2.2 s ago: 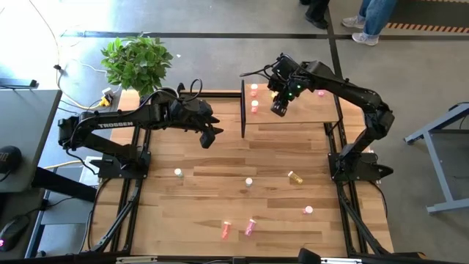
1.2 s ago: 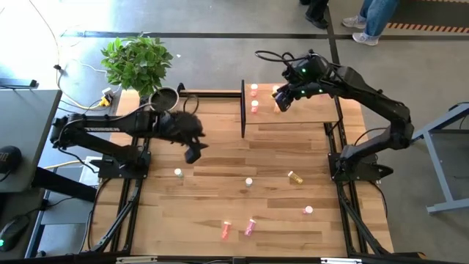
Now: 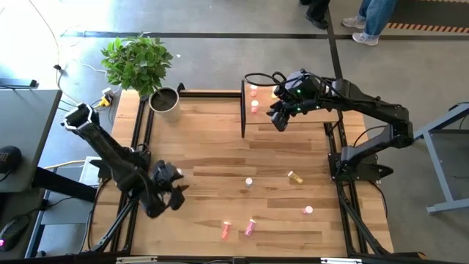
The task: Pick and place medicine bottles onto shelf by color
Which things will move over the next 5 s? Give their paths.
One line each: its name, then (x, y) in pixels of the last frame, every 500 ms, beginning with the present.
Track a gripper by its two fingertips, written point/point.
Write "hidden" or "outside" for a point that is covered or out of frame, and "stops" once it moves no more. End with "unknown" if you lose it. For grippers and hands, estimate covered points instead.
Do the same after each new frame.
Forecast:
teal bottle with white cap: (179, 173) (179, 173) (179, 173) (179, 173) (179, 173) (179, 173) (180, 174) (183, 177) (187, 174) (202, 169) (207, 164)
robot's left gripper: (184, 177)/(189, 186) (180, 190)/(187, 197) (175, 180)/(183, 186) (176, 172)/(184, 176) (176, 168)/(185, 172) (175, 169)/(184, 173) (178, 170)/(182, 172) (183, 175)/(187, 178) (190, 172)/(192, 176) (206, 169)/(207, 174) (211, 164)/(211, 169)
robot's right gripper: (267, 113)/(270, 108) (267, 113)/(270, 108) (267, 114)/(270, 108) (267, 114)/(270, 108) (267, 114)/(270, 108) (267, 114)/(270, 108) (267, 114)/(270, 108) (265, 118)/(268, 113) (260, 124)/(261, 118) (249, 121)/(247, 110) (230, 147)/(229, 137)

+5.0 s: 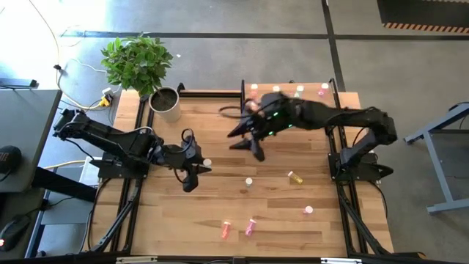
teal bottle with white cap: (207, 164) (211, 158) (215, 155) (216, 155) (216, 155) (217, 155) (218, 162) (220, 163) stops
robot's left gripper: (211, 164)/(211, 169) (216, 158)/(217, 162) (221, 156)/(222, 160) (222, 155)/(222, 160) (223, 152)/(223, 157) (220, 155)/(221, 160) (221, 163)/(222, 167) (224, 163)/(224, 167) stops
robot's right gripper: (230, 147)/(229, 137) (228, 171)/(226, 161) (227, 170)/(226, 160) (227, 171)/(226, 162) (223, 172)/(222, 163) (230, 166)/(229, 156) (220, 162)/(219, 151) (221, 166)/(220, 155) stops

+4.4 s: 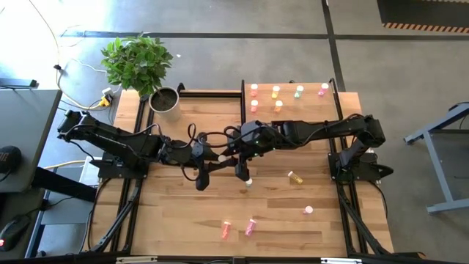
teal bottle with white cap: (222, 161) (222, 160) (225, 152) (246, 128) (286, 104) (312, 104) (312, 113) (308, 113) (304, 109) (300, 105) (300, 106)
robot's left gripper: (226, 160)/(227, 165) (226, 160)/(227, 165) (225, 157)/(226, 167) (222, 151)/(223, 163) (222, 140)/(223, 152) (222, 119)/(226, 130) (221, 112)/(225, 122) (220, 108)/(225, 118) (219, 105)/(225, 115) (217, 102)/(222, 112) (217, 102)/(222, 112)
robot's right gripper: (221, 163)/(221, 157) (221, 163)/(221, 157) (222, 159)/(223, 154) (238, 129)/(240, 124) (285, 98)/(290, 94) (312, 100)/(318, 98) (310, 108)/(315, 107) (305, 110)/(310, 109) (302, 103)/(306, 102) (296, 102)/(301, 100) (297, 104)/(301, 102)

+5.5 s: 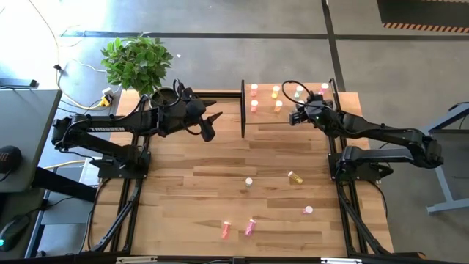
robot's left gripper: (217, 102)/(222, 112) (217, 102)/(222, 112) (216, 104)/(221, 114) (222, 117)/(225, 127) (223, 128)/(225, 137) stops
robot's right gripper: (296, 105)/(302, 103) (296, 103)/(303, 101) (295, 108)/(301, 106) (291, 129)/(296, 126) (286, 165)/(290, 161) (299, 190)/(303, 184) (311, 200)/(315, 193) (309, 208)/(314, 202) (308, 212)/(314, 206) stops

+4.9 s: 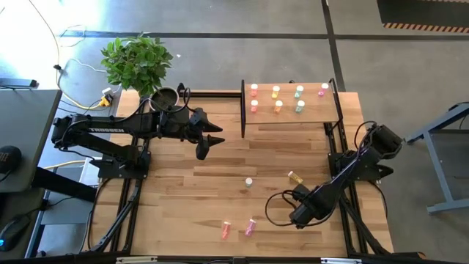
robot's left gripper: (223, 130)/(225, 139) (223, 130)/(225, 139) (222, 126)/(225, 135) (222, 124)/(224, 134) (222, 123)/(224, 133) (221, 119)/(224, 129) (220, 117)/(223, 127) stops
robot's right gripper: (307, 211)/(312, 206) (308, 213)/(311, 209) (291, 195)/(295, 192) (297, 151)/(302, 148) (301, 113)/(306, 110) (315, 89)/(320, 86) (319, 97)/(325, 96) (319, 97)/(324, 95) (318, 97)/(324, 96) (321, 102)/(327, 101) (324, 116)/(329, 115)

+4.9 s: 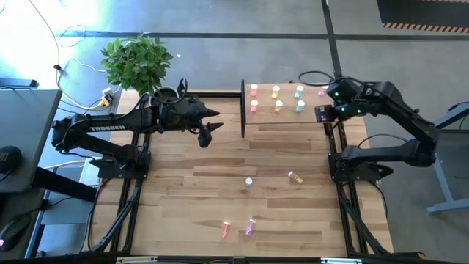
robot's right gripper: (324, 116)/(329, 115) (317, 103)/(322, 102) (317, 111)/(322, 109) (322, 112)/(327, 109) (325, 111)/(331, 110) (322, 114)/(327, 113) (320, 109)/(326, 108) (316, 111)/(321, 111) (313, 113)/(318, 112) (310, 116)/(316, 115) (309, 117)/(315, 116)

